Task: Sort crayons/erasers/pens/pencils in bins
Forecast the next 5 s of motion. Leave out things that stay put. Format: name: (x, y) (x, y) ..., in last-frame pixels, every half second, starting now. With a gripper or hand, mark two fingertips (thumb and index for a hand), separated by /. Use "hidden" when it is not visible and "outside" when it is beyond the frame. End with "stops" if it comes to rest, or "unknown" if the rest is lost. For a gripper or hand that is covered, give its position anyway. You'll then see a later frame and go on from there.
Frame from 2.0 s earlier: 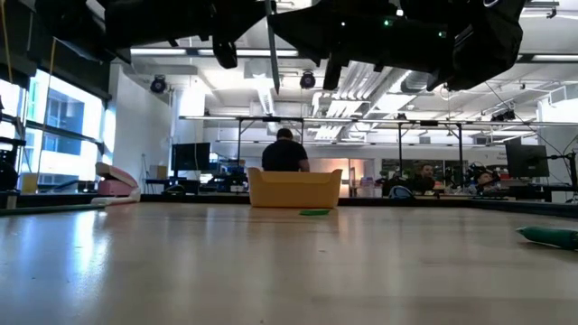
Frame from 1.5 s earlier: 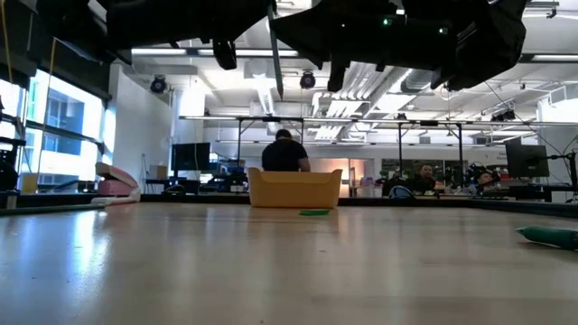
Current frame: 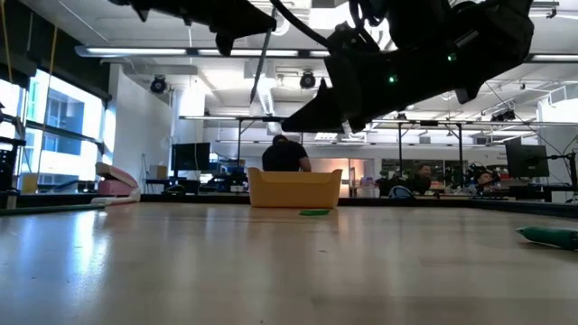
gray-green pen: (264, 55) (276, 101) (289, 146) hidden hidden hidden hidden hidden hidden hidden hidden
hand on the left: outside outside (117, 27)/(96, 11) (115, 48)/(96, 42) (112, 84)/(97, 95) (108, 119)/(98, 147) (87, 57)/(67, 32) outside outside outside outside
robot's left gripper: (275, 27)/(275, 26) (309, 94)/(309, 94) (315, 141)/(315, 141) (309, 167)/(310, 167) (309, 178)/(310, 178) (306, 178)/(310, 178) (304, 163)/(304, 163) (296, 140)/(296, 140) (265, 112)/(265, 112) (237, 89)/(237, 89) (220, 72)/(220, 71)
robot's right gripper: (283, 126)/(283, 126) (303, 141)/(303, 141) (306, 138)/(306, 138) (307, 139)/(307, 139) (307, 139)/(307, 139) (309, 143)/(309, 143) (308, 141)/(308, 141) (309, 142)/(309, 142) (309, 145)/(309, 145) (296, 138)/(296, 138) (293, 117)/(293, 117)

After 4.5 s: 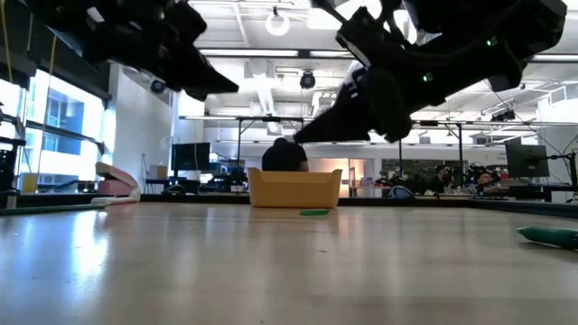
robot's left gripper: (237, 89)/(237, 89) (220, 72)/(220, 71) (183, 73)/(183, 73) (96, 42)/(96, 42) outside outside outside outside outside outside outside
robot's right gripper: (296, 138)/(296, 138) (293, 117)/(293, 117) (305, 123)/(305, 123) (309, 127)/(309, 127) (311, 130)/(311, 130) (315, 141)/(315, 141) (317, 145)/(317, 145) (317, 145)/(317, 145) (317, 145)/(317, 145) (318, 149)/(318, 149) (318, 150)/(318, 150)

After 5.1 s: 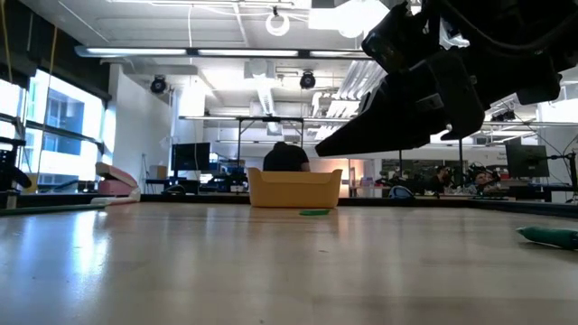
robot's left gripper: outside outside outside outside outside outside outside (56, 92)/(55, 92) (86, 168)/(90, 169) (90, 194)/(100, 198) (91, 212)/(97, 213)

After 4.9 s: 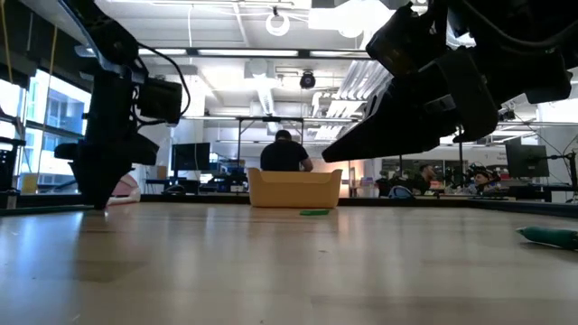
dark green pencil: (50, 209) (95, 207) (153, 216) (164, 216) (175, 216) (173, 217) (168, 217) (179, 217) (197, 217) (201, 216) (205, 216)
robot's left gripper: (87, 212)/(95, 214) (147, 204)/(148, 203) (185, 190)/(185, 190) (108, 203)/(95, 204) (103, 217)/(95, 219) (117, 210)/(111, 211) (105, 216)/(92, 219) (109, 225)/(108, 225) (123, 223)/(123, 223) (126, 228)/(126, 228) (126, 228)/(126, 228)
robot's right gripper: (325, 156)/(325, 156) (327, 159)/(327, 159) (315, 160)/(315, 160) (313, 162)/(313, 162) (314, 162)/(314, 162) (313, 162)/(313, 162) (314, 162)/(314, 162) (304, 150)/(304, 151) (278, 187)/(285, 190) (255, 222)/(266, 219) (266, 225)/(268, 225)

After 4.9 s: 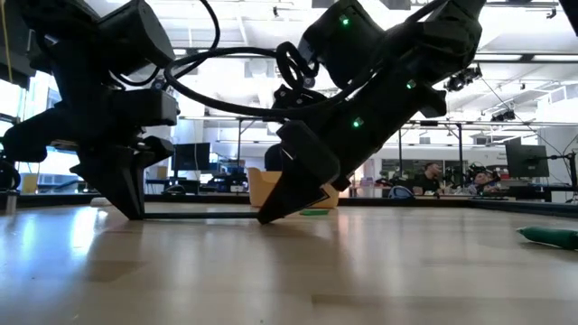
dark green pencil: (205, 216) (205, 216) (229, 184) (283, 130) (301, 146) (299, 172) hidden hidden hidden hidden hidden
robot's left gripper: (126, 228)/(125, 228) (126, 216)/(117, 217) (174, 125)/(162, 117) (171, 88)/(168, 84) (170, 84)/(169, 84) (169, 82)/(169, 82) (169, 82)/(169, 82) (172, 85)/(172, 85) (176, 87)/(176, 87) (180, 83)/(180, 83) (180, 83)/(180, 83)
robot's right gripper: (265, 225)/(269, 224) (267, 226)/(268, 225) (284, 211)/(284, 211) (321, 112)/(321, 112) (334, 139)/(334, 139) (325, 167)/(326, 166) (325, 182)/(326, 181) (333, 155)/(334, 151) (331, 123)/(331, 123) (380, 132)/(380, 132) (446, 114)/(446, 114)

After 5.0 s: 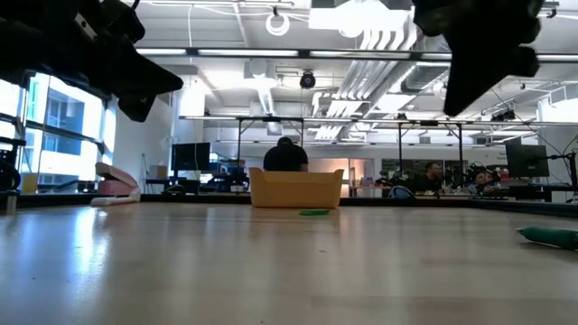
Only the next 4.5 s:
green pen with rubber grip: (553, 237) (553, 237) (548, 204) (539, 149) (533, 105) hidden hidden hidden hidden hidden
robot's left gripper: (180, 83)/(180, 83) (177, 80)/(177, 80) (176, 81)/(176, 81) (175, 80)/(175, 80) (174, 84)/(174, 84) (174, 89)/(174, 89) (174, 94)/(174, 94) (178, 109)/(178, 109) (180, 105)/(180, 105) (180, 104)/(180, 104)
robot's right gripper: (446, 114)/(446, 114) outside (574, 232)/outside (547, 255)/(552, 254) (557, 77)/(558, 79) outside outside outside (462, 96)/(462, 96) (333, 175)/(333, 175)

